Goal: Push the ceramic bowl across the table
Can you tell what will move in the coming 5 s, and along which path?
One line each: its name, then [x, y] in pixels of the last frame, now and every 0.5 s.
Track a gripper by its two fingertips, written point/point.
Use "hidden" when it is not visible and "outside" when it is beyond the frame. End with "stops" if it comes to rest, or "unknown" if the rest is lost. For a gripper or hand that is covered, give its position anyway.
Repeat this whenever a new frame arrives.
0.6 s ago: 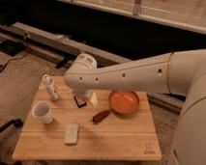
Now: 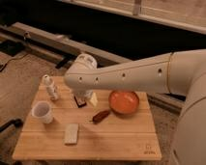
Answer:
orange ceramic bowl: [124, 101] [124, 101] [124, 101] [124, 101] [124, 101] [124, 101] [124, 101] [124, 101] [124, 101] [122, 100] [118, 98]
robot's right gripper: [94, 108]/[72, 99] [94, 108]/[72, 99] [94, 108]/[72, 99] [94, 108]/[72, 99] [101, 107]/[80, 97] [123, 105]/[105, 93] [130, 109]/[114, 98] [130, 109]/[114, 99] [129, 109]/[113, 98] [126, 106]/[110, 96] [122, 103]/[107, 94]

